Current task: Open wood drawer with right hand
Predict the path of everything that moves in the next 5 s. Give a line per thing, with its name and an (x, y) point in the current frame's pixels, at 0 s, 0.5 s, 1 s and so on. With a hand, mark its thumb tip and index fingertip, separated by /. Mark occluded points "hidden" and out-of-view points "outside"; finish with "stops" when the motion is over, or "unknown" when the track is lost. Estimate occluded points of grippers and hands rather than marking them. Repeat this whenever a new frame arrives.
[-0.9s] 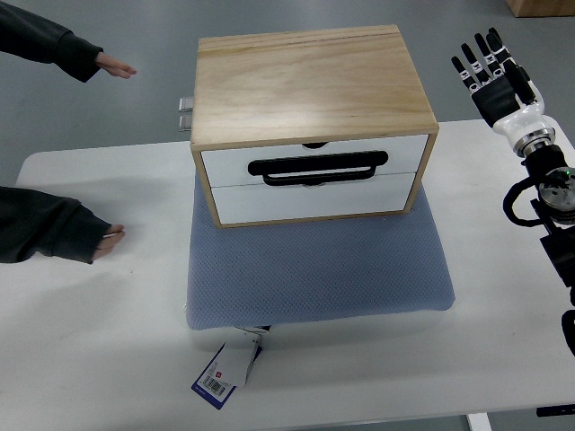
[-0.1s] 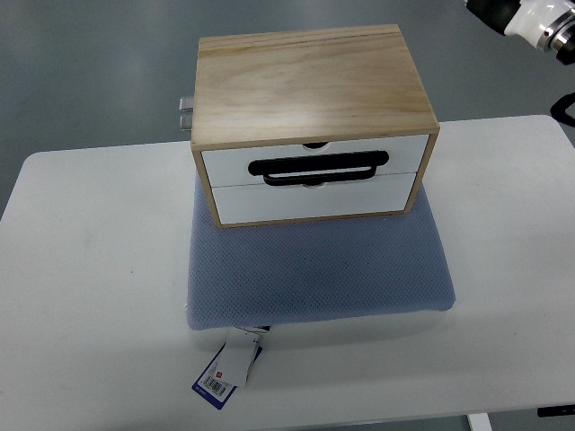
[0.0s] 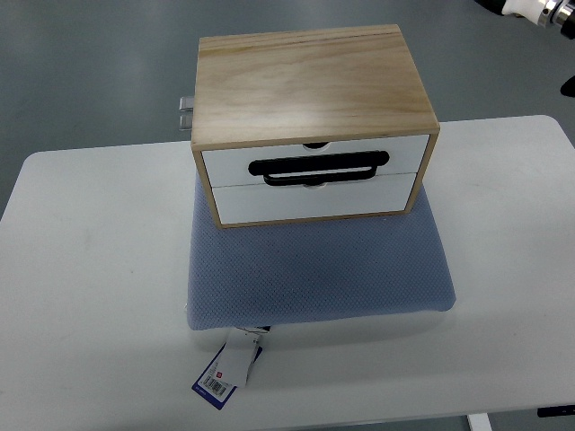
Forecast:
white-fronted wooden drawer with black handle: (315, 156) (315, 156) (315, 156) (315, 156) (317, 162) (321, 178) (325, 194) stops
right robot hand: outside (326, 88)/(318, 22) (268, 187)/(236, 118) (290, 210)/(264, 149) (312, 236)/(284, 182) (332, 266)/(289, 216) (350, 296)/(292, 250) (329, 228)/(266, 174) (310, 171)/(246, 111) outside outside

